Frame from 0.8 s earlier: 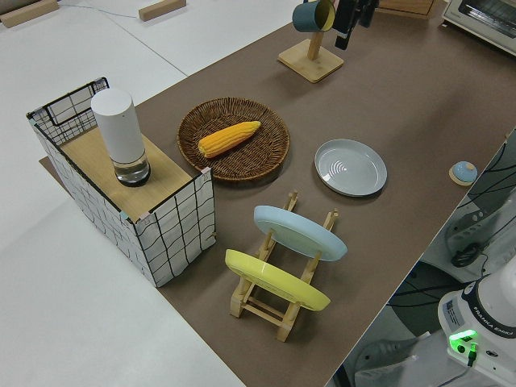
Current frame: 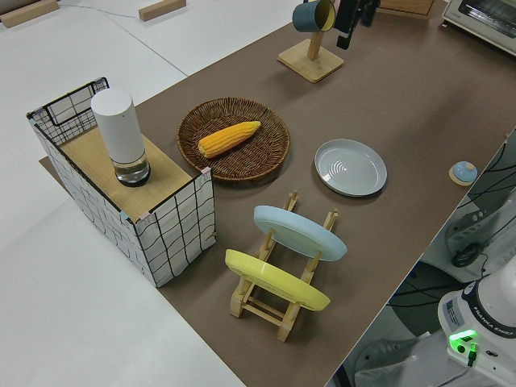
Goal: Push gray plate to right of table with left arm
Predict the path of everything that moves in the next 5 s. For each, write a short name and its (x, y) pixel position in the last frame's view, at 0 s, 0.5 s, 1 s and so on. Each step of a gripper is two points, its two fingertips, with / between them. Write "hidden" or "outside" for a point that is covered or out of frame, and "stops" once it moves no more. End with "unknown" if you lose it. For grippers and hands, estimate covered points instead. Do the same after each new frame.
gray plate: (351, 168) (351, 168) (351, 168) (351, 168) (351, 168) (354, 164) (370, 146) (385, 128) (398, 111) (408, 97) (414, 93)
black robot gripper: (342, 48)/(365, 26) (331, 89)/(352, 66) (326, 131)/(345, 106) (330, 173)/(347, 148) (336, 195)/(347, 175) (345, 194)/(351, 183) (361, 172)/(366, 163) (377, 150)/(381, 143) (392, 133)/(395, 127) (404, 120)/(409, 112) (408, 118)/(417, 106)

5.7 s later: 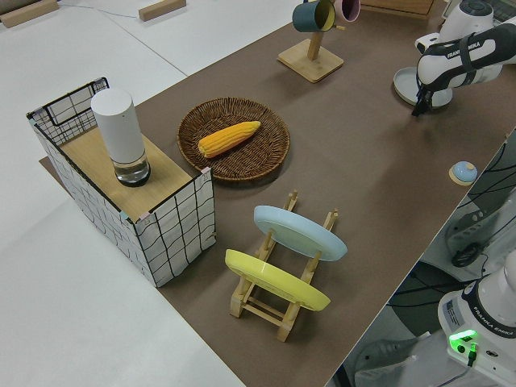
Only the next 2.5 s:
black robot gripper: (414, 115)/(430, 97) (399, 110)/(415, 91) (365, 109)/(382, 90) (355, 93)/(373, 73) (363, 64)/(383, 43) (370, 41)/(391, 19)

